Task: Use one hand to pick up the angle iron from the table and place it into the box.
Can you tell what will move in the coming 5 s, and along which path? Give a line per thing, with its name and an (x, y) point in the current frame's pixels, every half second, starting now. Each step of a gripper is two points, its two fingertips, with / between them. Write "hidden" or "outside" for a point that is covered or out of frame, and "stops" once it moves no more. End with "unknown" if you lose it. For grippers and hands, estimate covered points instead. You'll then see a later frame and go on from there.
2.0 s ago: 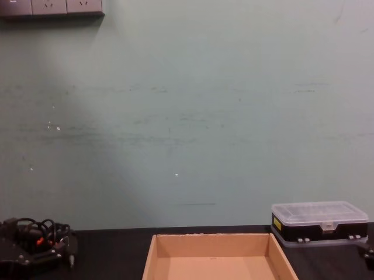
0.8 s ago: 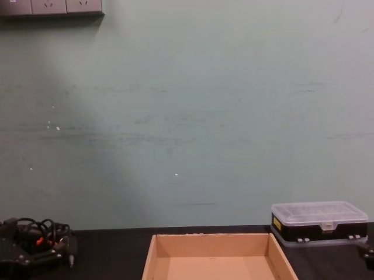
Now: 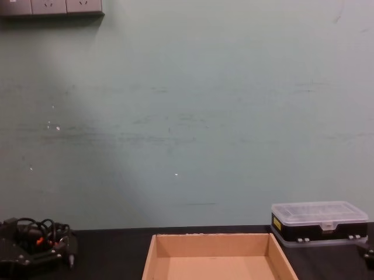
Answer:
robot's right gripper: (362, 250)/outside (360, 241)/outside (359, 219)/outside (361, 260)/(365, 209) outside/(350, 270) outside outside outside outside outside outside

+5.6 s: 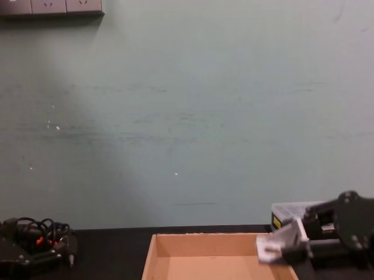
silver angle bracket: (282, 243) (271, 213) (249, 220) (239, 235) (242, 254) stops
robot's right gripper: (287, 255)/(287, 231) (271, 212)/(281, 197) (243, 226)/(252, 212) (238, 241)/(247, 227) (238, 250)/(250, 230) (246, 238)/(266, 210) (287, 208)/(302, 175) (350, 250)/(339, 201) outside outside outside

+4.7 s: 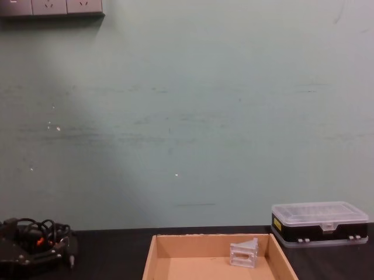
silver angle bracket: hidden hidden hidden hidden hidden hidden (268, 232) (260, 235) (252, 257) (251, 262) (256, 265)
robot's right gripper: outside outside outside outside outside outside (269, 224)/(273, 202) (259, 236)/(265, 218) (249, 259)/(256, 243) (247, 265)/(255, 247) (249, 254)/(264, 223)

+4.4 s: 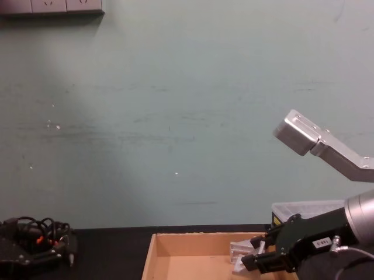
robot's right gripper: (247, 263)/(254, 247) (248, 261)/(262, 232) (259, 221)/(274, 188) (269, 253)/(268, 204) outside outside outside outside outside outside outside

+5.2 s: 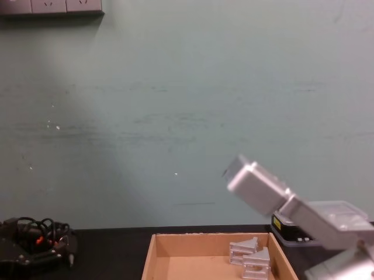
silver angle bracket: hidden (222, 214) (229, 214) (232, 227) (224, 245) (219, 257) (216, 267) (216, 271) stops
robot's right gripper: outside (182, 261)/(186, 237) (216, 214)/(225, 197) (215, 232)/(225, 217) (208, 253)/(218, 238) (199, 261)/(208, 246) (201, 267)/(210, 251) (198, 277)/(216, 245) (220, 227)/(245, 200) (297, 208)/(328, 187) (326, 245)/(359, 226)

